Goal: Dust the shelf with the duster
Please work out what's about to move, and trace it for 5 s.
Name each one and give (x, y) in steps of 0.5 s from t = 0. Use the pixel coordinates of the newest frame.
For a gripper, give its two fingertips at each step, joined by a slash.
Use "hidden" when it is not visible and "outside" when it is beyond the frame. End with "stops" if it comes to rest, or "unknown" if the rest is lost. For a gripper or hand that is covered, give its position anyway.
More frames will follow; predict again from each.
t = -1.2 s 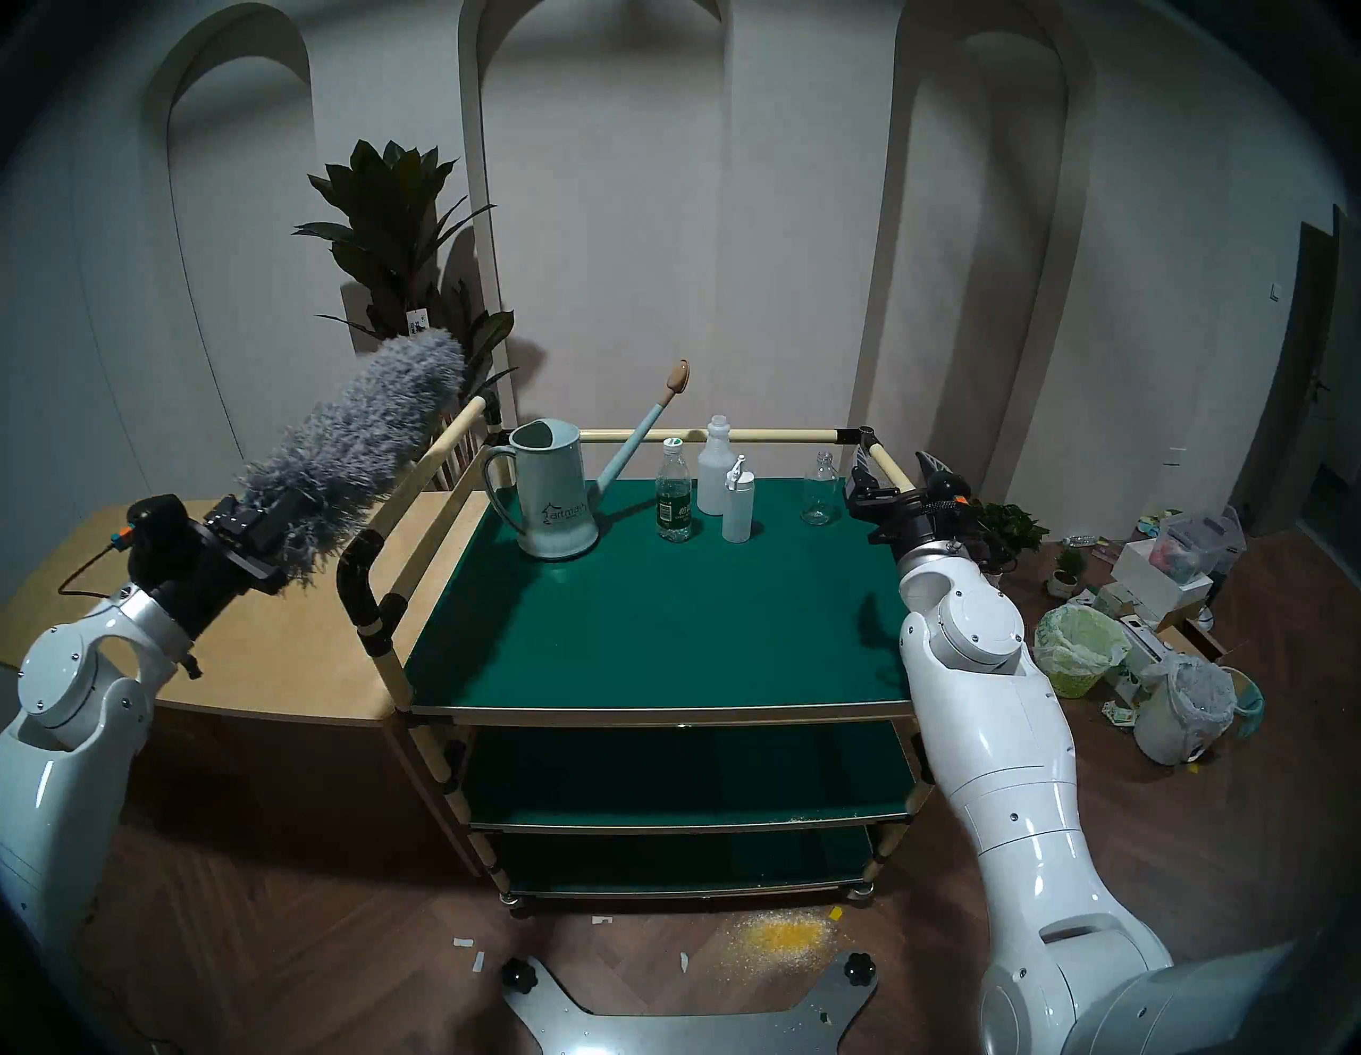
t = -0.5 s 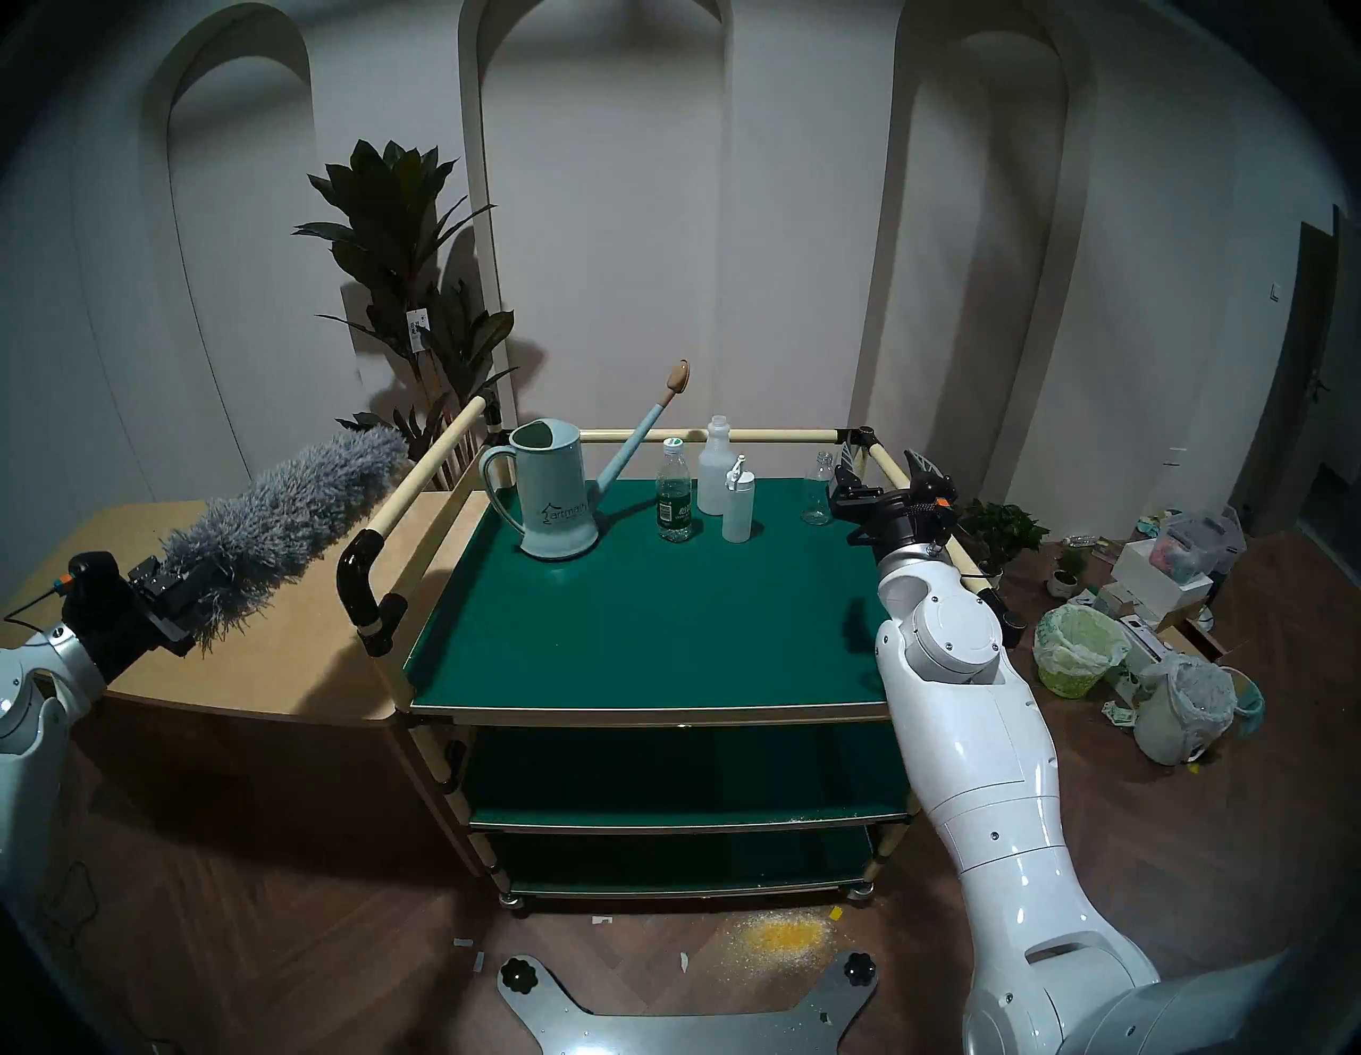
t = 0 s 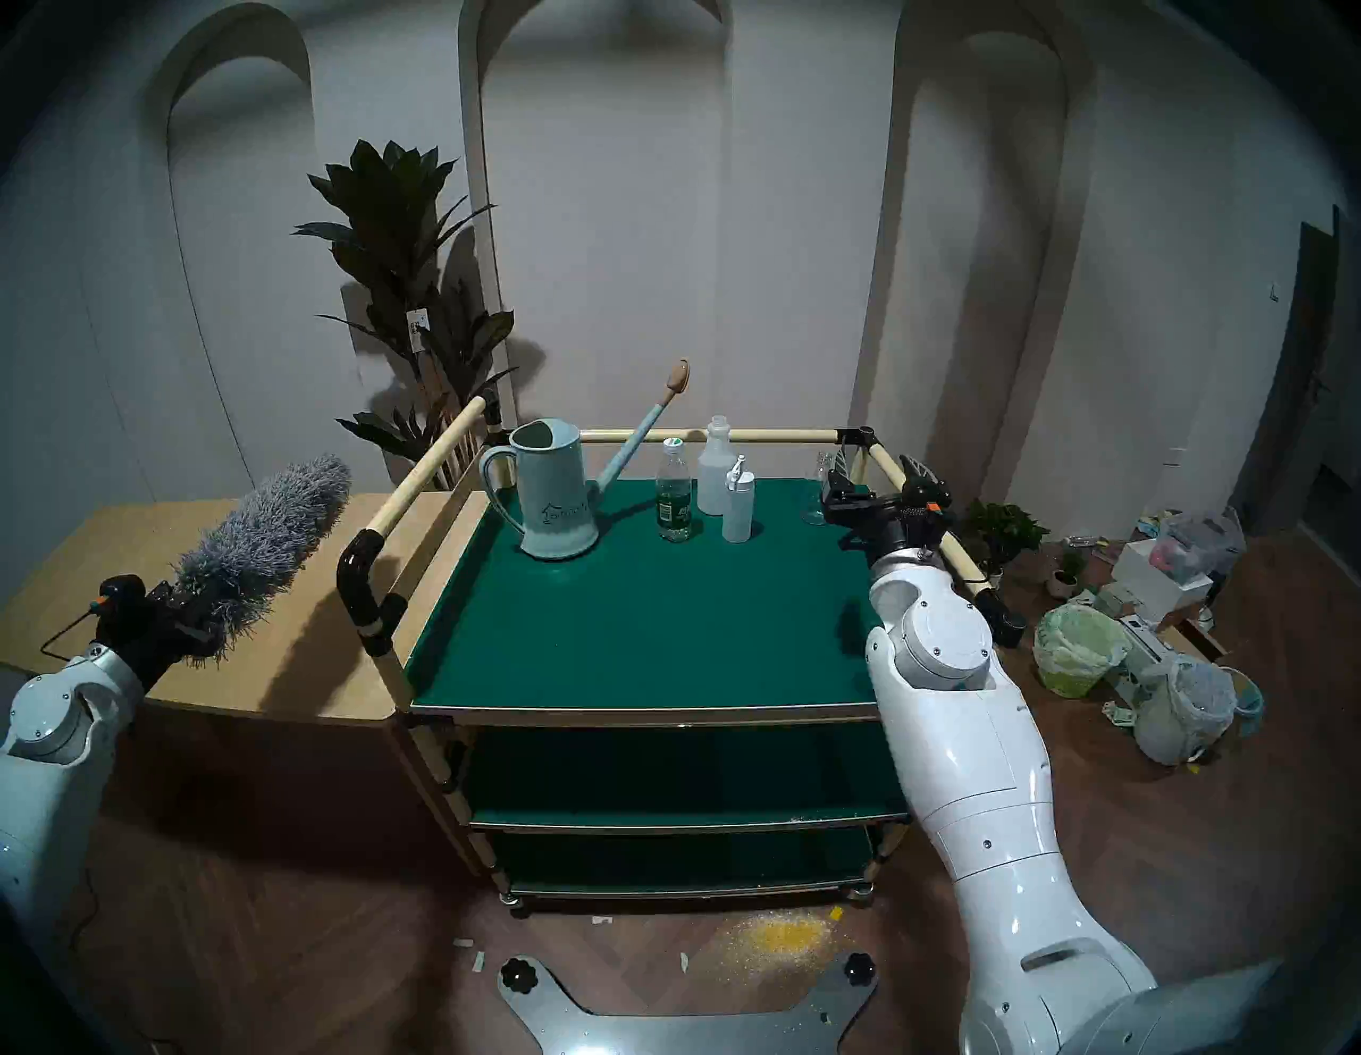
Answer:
gray fluffy duster: (255, 555) (290, 589) (322, 616) (340, 628) (346, 633) (343, 634) (340, 634) (340, 634) (340, 634) (329, 636) (317, 639)
robot's left gripper: (204, 572)/(206, 573) (247, 608)/(249, 608) (275, 638)/(278, 638) (308, 659)/(311, 659) (320, 662)/(326, 662) (306, 654)/(355, 661) (283, 663)/(335, 671) (272, 657)/(327, 665) (260, 638)/(319, 648) (212, 624)/(273, 632) (160, 641)/(205, 613)
robot's right gripper: (890, 453)/(831, 447) (895, 447)/(833, 442) (891, 434)/(828, 429) (904, 425)/(839, 420) (914, 427)/(847, 423) (910, 429)/(843, 426) (908, 447)/(843, 443) (913, 448)/(849, 444) (917, 451)/(854, 446) (898, 455)/(837, 450) (893, 457)/(832, 453)

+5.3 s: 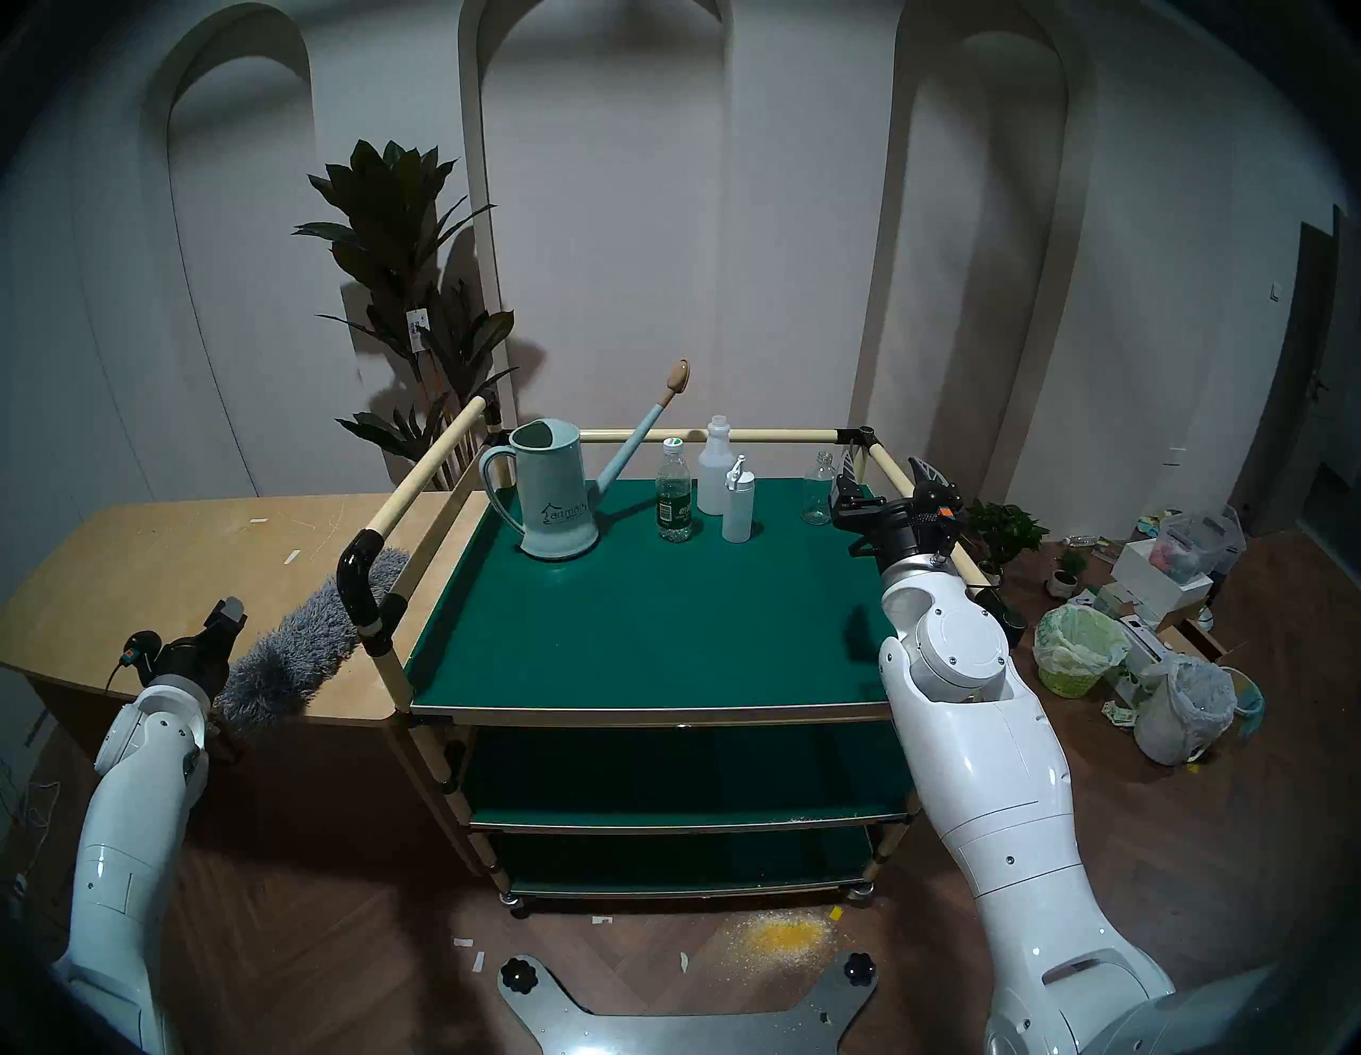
robot's left gripper: (190, 645)/(221, 606) (205, 534)/(251, 512) (209, 386)/(266, 381) (305, 314)/(369, 310) (390, 343)/(457, 335) (468, 397)/(533, 397) (502, 417)/(564, 421) (525, 426)/(587, 427) (515, 485)/(576, 489) (530, 481)/(588, 485) (521, 508)/(576, 510)
robot's right gripper: (899, 455)/(838, 451) (906, 456)/(845, 451) (894, 448)/(832, 443) (889, 439)/(826, 434) (893, 438)/(830, 431) (890, 462)/(830, 454) (869, 466)/(810, 464) (862, 464)/(802, 464) (853, 469)/(794, 470) (837, 489)/(779, 492) (826, 500)/(769, 501)

